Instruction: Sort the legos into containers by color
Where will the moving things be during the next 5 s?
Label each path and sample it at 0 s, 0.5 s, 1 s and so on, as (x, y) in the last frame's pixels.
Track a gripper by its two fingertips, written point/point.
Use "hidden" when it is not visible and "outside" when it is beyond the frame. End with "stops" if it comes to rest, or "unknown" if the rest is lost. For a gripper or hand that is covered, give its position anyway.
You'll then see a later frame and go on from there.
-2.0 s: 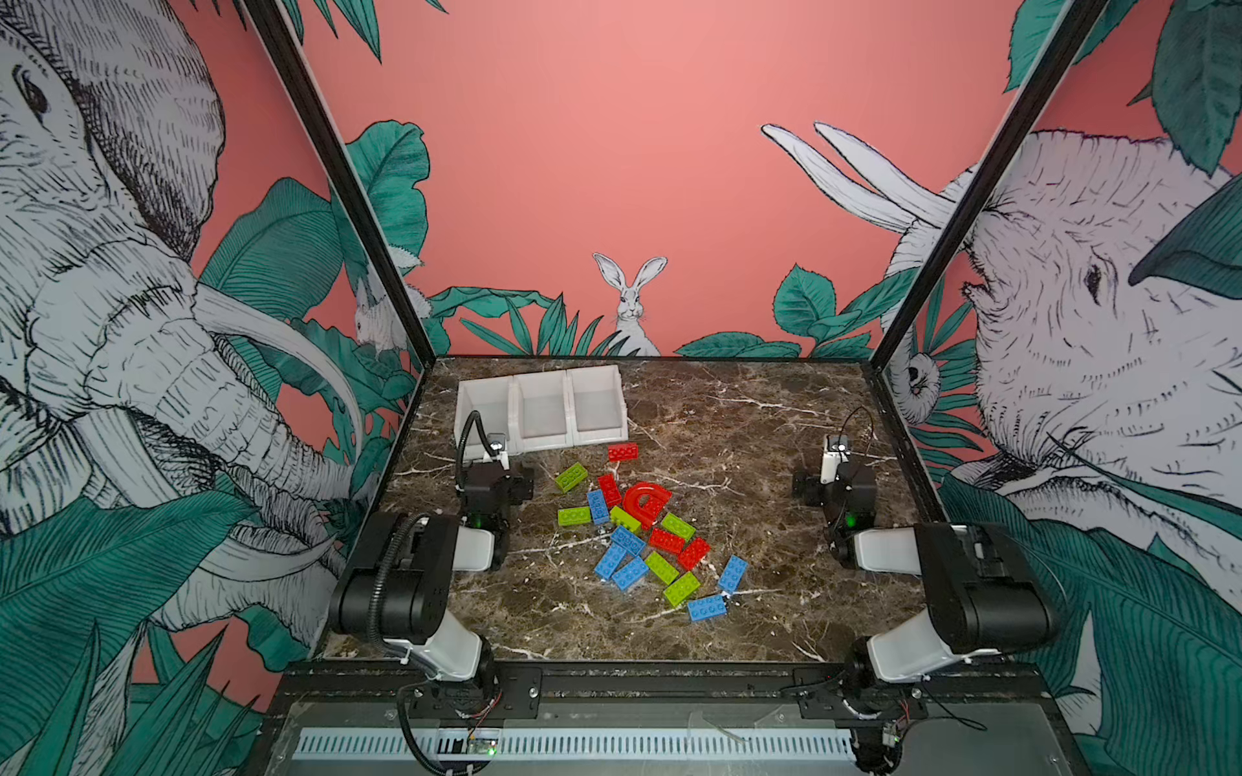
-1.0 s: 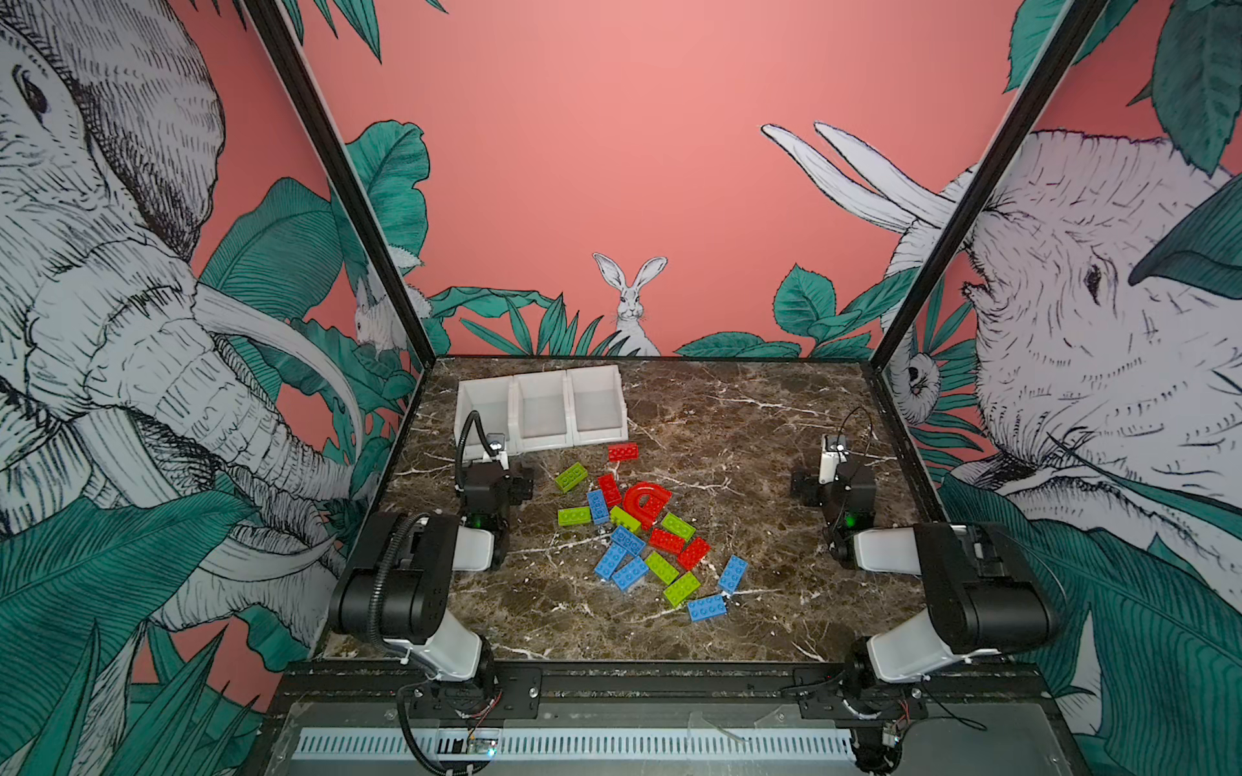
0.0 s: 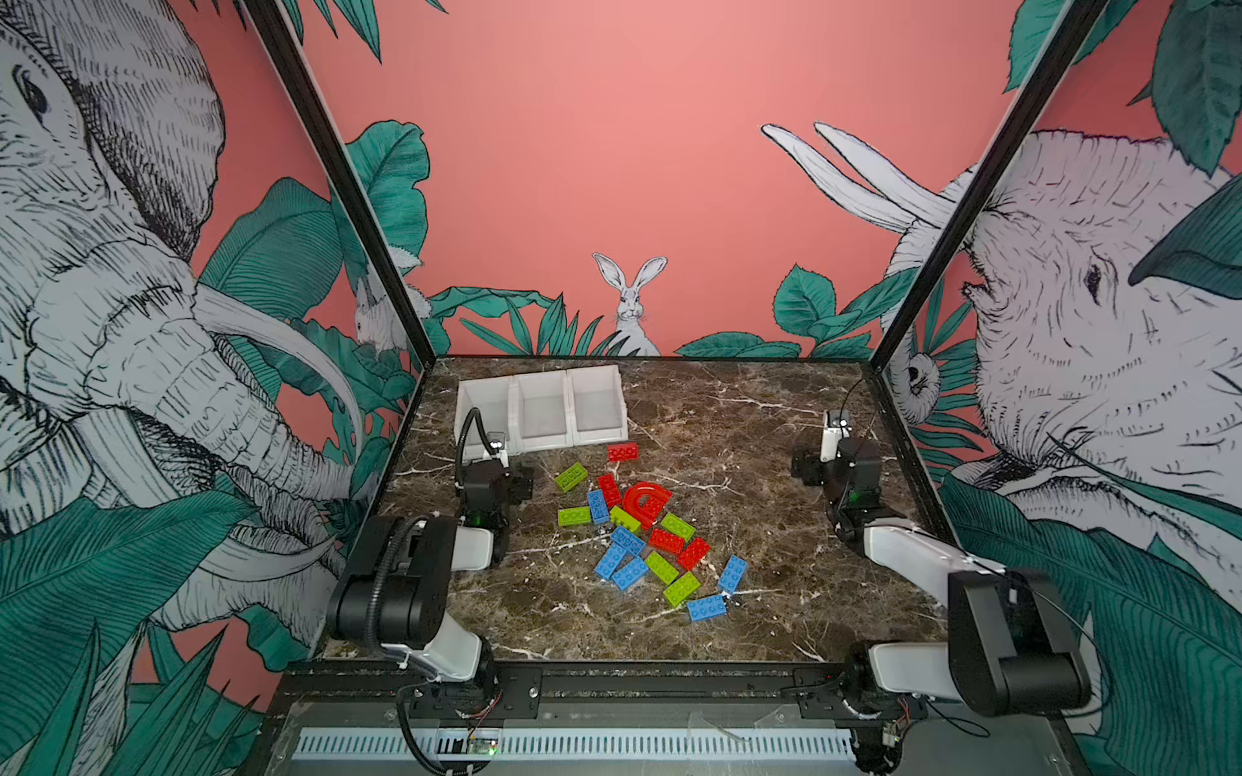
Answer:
white three-compartment tray: (541, 409) (541, 409) (541, 409) (541, 409) (543, 409) (553, 410) (589, 411) (654, 411) (679, 427) stops
left gripper: (495, 466)/(530, 468) (524, 438)/(561, 440) (518, 460)/(557, 462) (514, 462)/(551, 464) (514, 464)/(549, 466) (514, 464)/(549, 466) (514, 464)/(549, 466) (514, 464)/(549, 466) (514, 464)/(549, 466) (514, 464)/(549, 466) (524, 468)/(558, 473)
right gripper: (794, 456)/(825, 452) (699, 438)/(724, 429) (633, 427)/(652, 417) (605, 419)/(625, 411) (613, 418)/(626, 414) (625, 416)/(633, 414) (663, 415)/(671, 413) (728, 423)/(736, 421) (755, 442)/(763, 440) (776, 442)/(800, 436) (740, 551)/(752, 531)

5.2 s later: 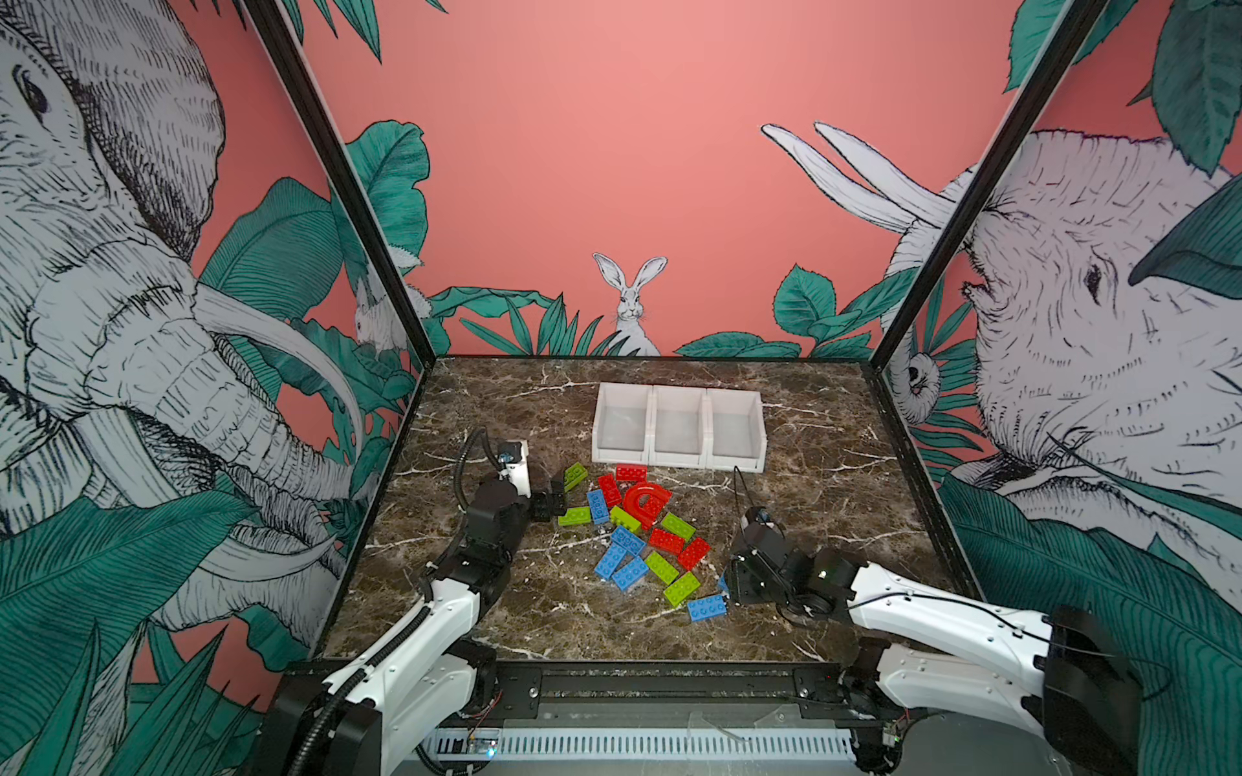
blue lego brick: (732, 574) hidden hidden hidden hidden hidden hidden (724, 442) stops
right gripper: (728, 588)/(736, 563) (718, 585)/(737, 567) (716, 582)/(735, 569) (728, 564)/(745, 554) (751, 534)/(767, 524) (744, 459)/(759, 451) (721, 429)/(739, 423) (716, 441)/(738, 432) (716, 495)/(734, 482) (702, 598)/(708, 574) (684, 618)/(688, 593)

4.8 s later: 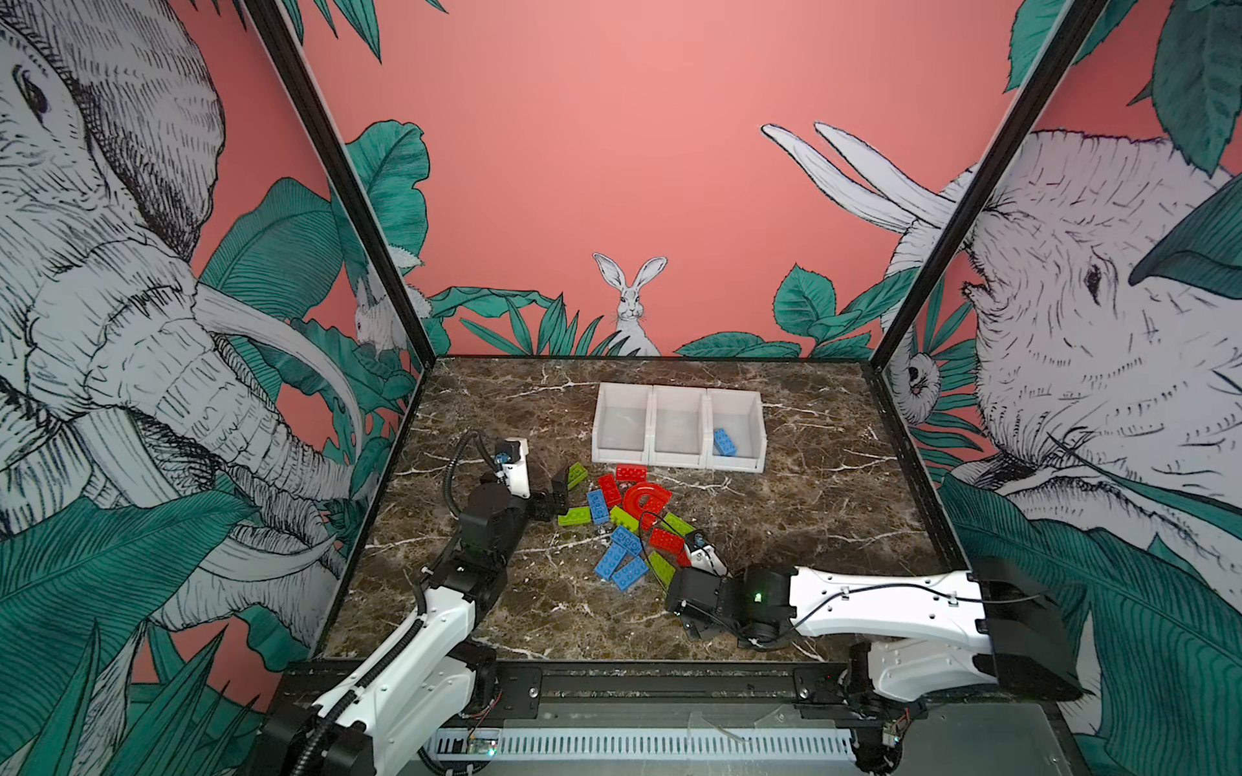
left gripper: (530, 466)/(565, 471) (530, 466)/(565, 471) (530, 466)/(565, 471) (530, 466)/(565, 471) (530, 466)/(565, 471) (532, 464)/(569, 469) (534, 464)/(571, 469) (540, 468)/(574, 473) (563, 481)/(588, 487) (572, 482)/(597, 489) (578, 483)/(602, 491)
right gripper: (683, 617)/(689, 592) (685, 621)/(687, 596) (689, 619)/(689, 601) (693, 615)/(693, 598) (737, 543)/(747, 528) (737, 452)/(751, 442) (726, 425)/(739, 417) (722, 421)/(741, 409) (716, 495)/(732, 479) (703, 536)/(716, 518) (693, 559)/(705, 544)

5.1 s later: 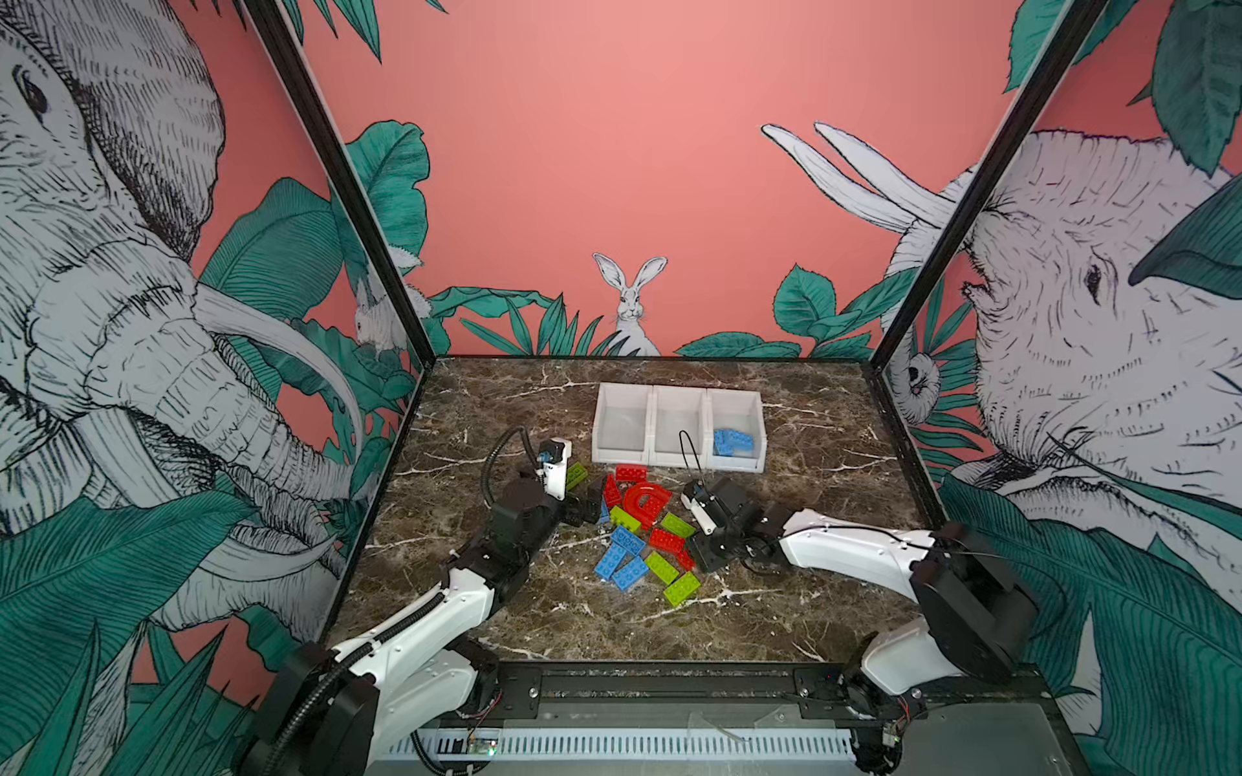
red lego brick: (693, 553) (724, 543) (724, 543) hidden hidden hidden hidden hidden (671, 431) stops
right gripper: (693, 559)/(704, 545) (724, 553)/(736, 532) (718, 553)/(734, 532) (716, 551)/(732, 532) (710, 547)/(725, 533) (708, 526)/(722, 515) (708, 495)/(722, 483) (679, 419)/(693, 409) (662, 427)/(681, 415) (681, 469)/(697, 452) (691, 521)/(705, 503)

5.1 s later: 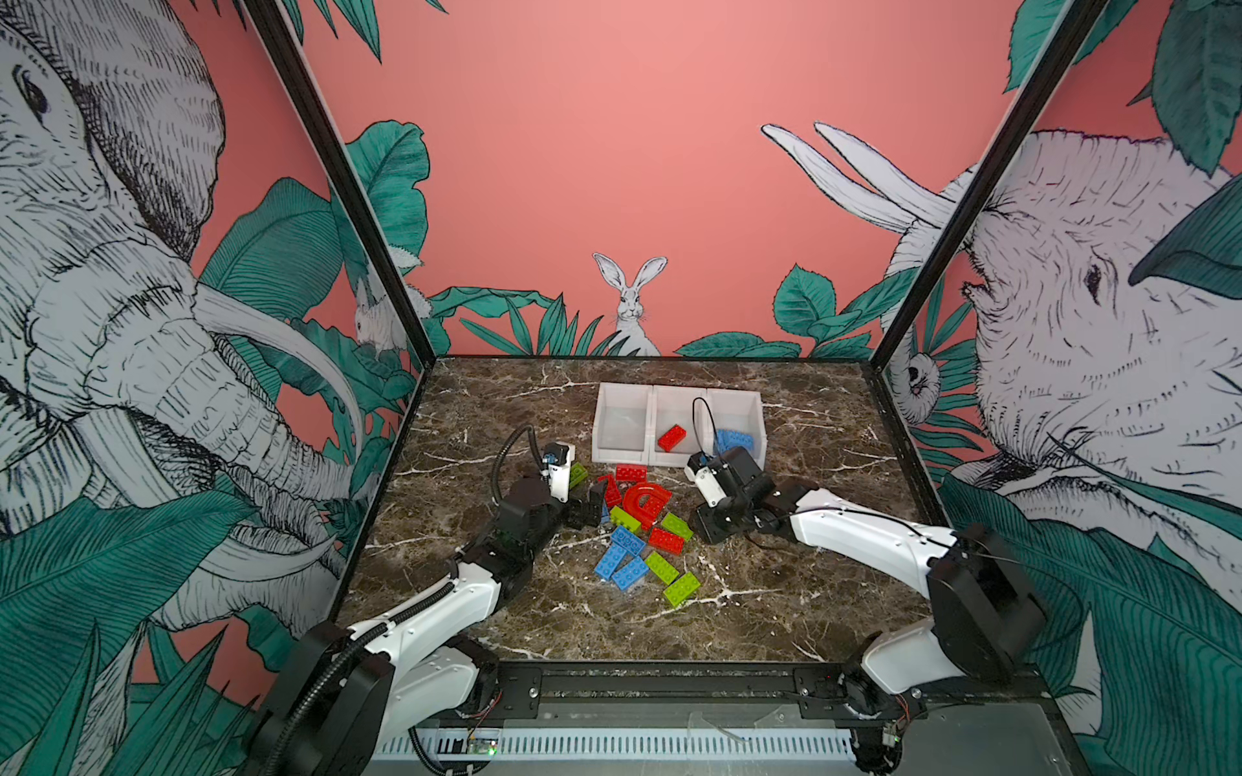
green lego brick: (677, 526) (681, 524) (686, 523) (689, 522) (688, 521) (687, 520) (687, 520) hidden hidden hidden (627, 433)
right gripper: (693, 532)/(706, 514) (693, 529)/(707, 512) (694, 527)/(708, 510) (693, 526)/(707, 508) (684, 524)/(701, 510) (679, 524)/(695, 512) (675, 509)/(688, 500) (663, 474)/(677, 464) (648, 447)/(663, 437) (628, 433)/(646, 424) (613, 425)/(634, 415)

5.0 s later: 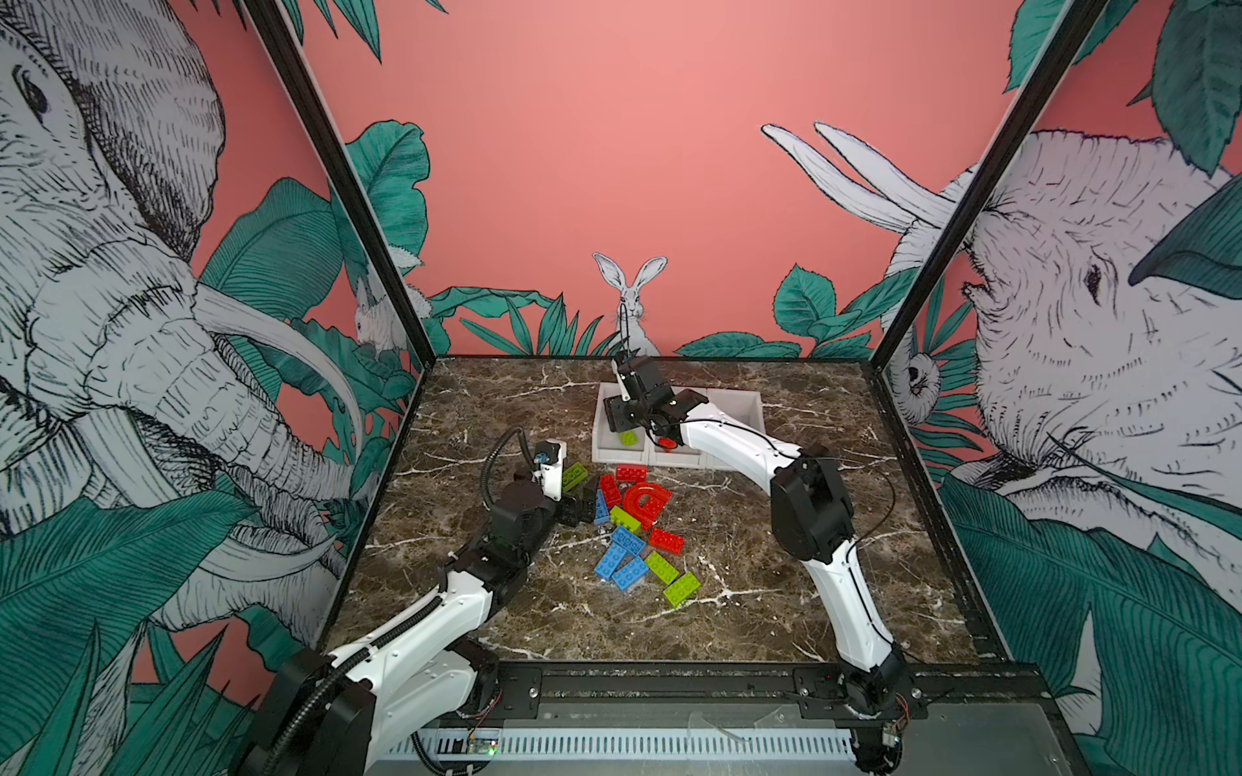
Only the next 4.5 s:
red lego brick: (666, 541) (666, 541) (666, 541) (666, 541) (666, 541) (660, 538) (660, 534) (669, 524) (679, 453) (675, 415)
right gripper: (609, 421)/(631, 411) (662, 486)/(680, 469) (662, 534)/(680, 517) (669, 552)/(685, 534) (671, 558)/(685, 539) (662, 553)/(674, 539) (664, 551)/(675, 539) (673, 542)/(684, 530) (681, 469)/(692, 459) (674, 429)/(687, 421)

